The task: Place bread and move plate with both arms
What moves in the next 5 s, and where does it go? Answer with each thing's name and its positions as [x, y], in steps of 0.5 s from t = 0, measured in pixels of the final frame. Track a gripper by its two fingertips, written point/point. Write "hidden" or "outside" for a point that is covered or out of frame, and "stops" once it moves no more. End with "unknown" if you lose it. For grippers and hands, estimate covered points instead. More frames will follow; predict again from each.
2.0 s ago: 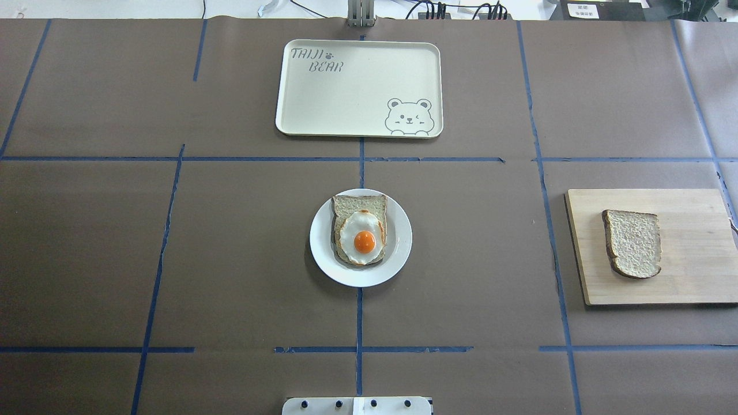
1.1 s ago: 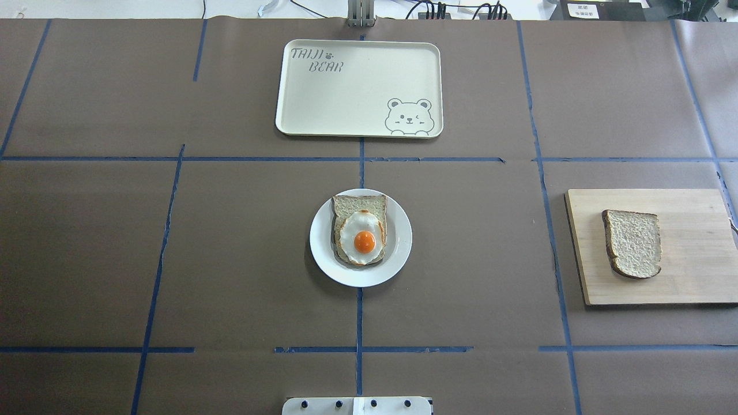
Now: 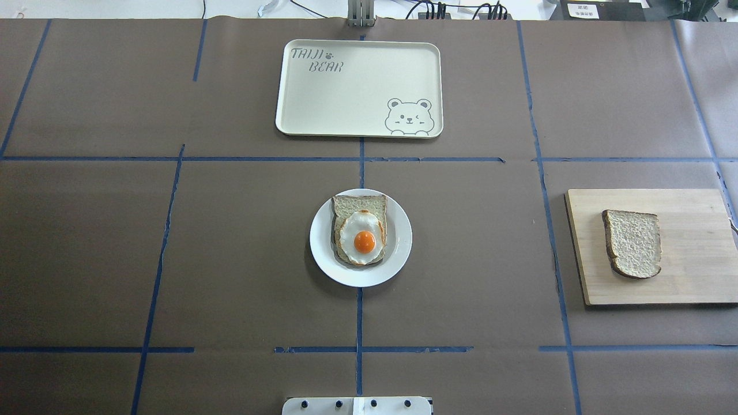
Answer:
robot's right gripper: outside [721, 216]/outside [668, 230]/[704, 231] [647, 237]/[679, 239] [646, 240]/[671, 243] [646, 241]/[670, 244] [645, 244]/[667, 247] [647, 245]/[666, 249] [649, 246]/[664, 249] [654, 247]/[656, 247] [651, 244]/[653, 244]

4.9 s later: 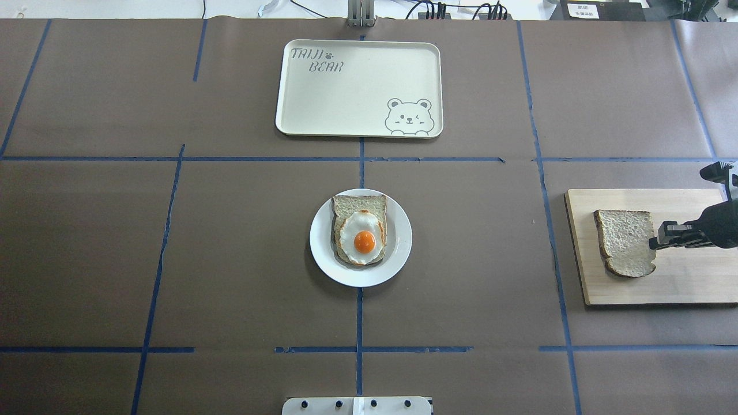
plain bread slice: [625, 242] [610, 238] [542, 199] [423, 207] [364, 222] [360, 224] [356, 226] stops
robot's right gripper: [652, 244]/[653, 245] [640, 238]/[641, 238] [567, 199]/[568, 200] [447, 206]/[448, 206] [384, 223]/[386, 223] [379, 227]/[380, 228] [380, 225]/[381, 225] [380, 230]/[381, 230] [382, 231]/[383, 231] [384, 231]/[385, 231] [379, 231]/[391, 233]

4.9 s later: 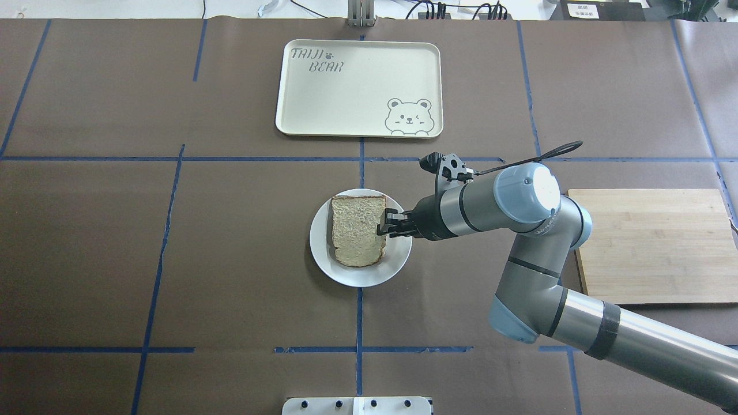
robot's left gripper: outside outside outside [30, 187]/[69, 182] [161, 203]/[196, 184] [254, 227]/[279, 207] [284, 227]/[300, 211] [304, 238]/[315, 226] [307, 243]/[317, 233] [318, 244]/[328, 236] [326, 244]/[333, 238]
robot's right gripper: [382, 231]/[387, 232] [376, 222]/[410, 230] [445, 187]/[479, 200] [529, 168]/[561, 182] [609, 172]/[641, 183] [667, 178]/[703, 182] [691, 173]/[727, 174] stops

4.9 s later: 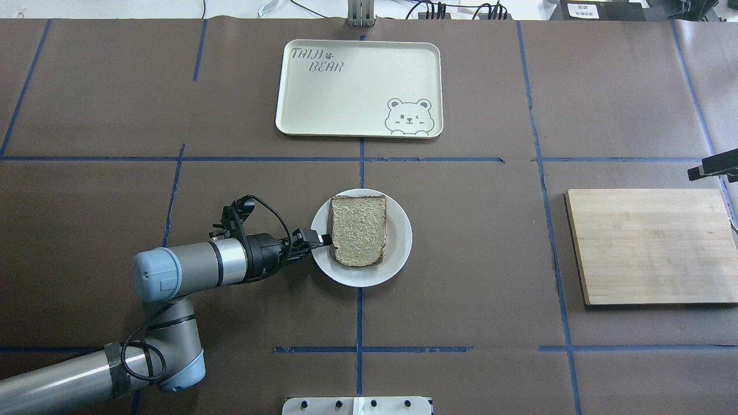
plain bread slice: [359, 231] [357, 197] [355, 164] [354, 129] [351, 92] [350, 84] stops
white round plate: [361, 237] [361, 205] [360, 173] [359, 138] [356, 99] [355, 90] stops
bread slice with fried egg: [360, 231] [358, 198] [357, 166] [355, 131] [353, 94] [352, 86] stops
robot's left gripper: [325, 244]/[332, 238] [331, 242]/[332, 240] [337, 214]/[338, 213] [327, 148]/[328, 146] [330, 111]/[331, 109] [331, 106]/[332, 105] [330, 111]/[333, 105] [309, 114]/[315, 104] [250, 95]/[263, 79] [129, 103]/[161, 103] outside/[33, 112]
robot's right gripper: [691, 176]/[727, 177] [692, 175]/[728, 176] [694, 174]/[731, 175] [699, 176]/[736, 178] [702, 179]/outside [703, 180]/outside [702, 179]/outside [702, 179]/outside [707, 181]/outside [728, 175]/outside outside

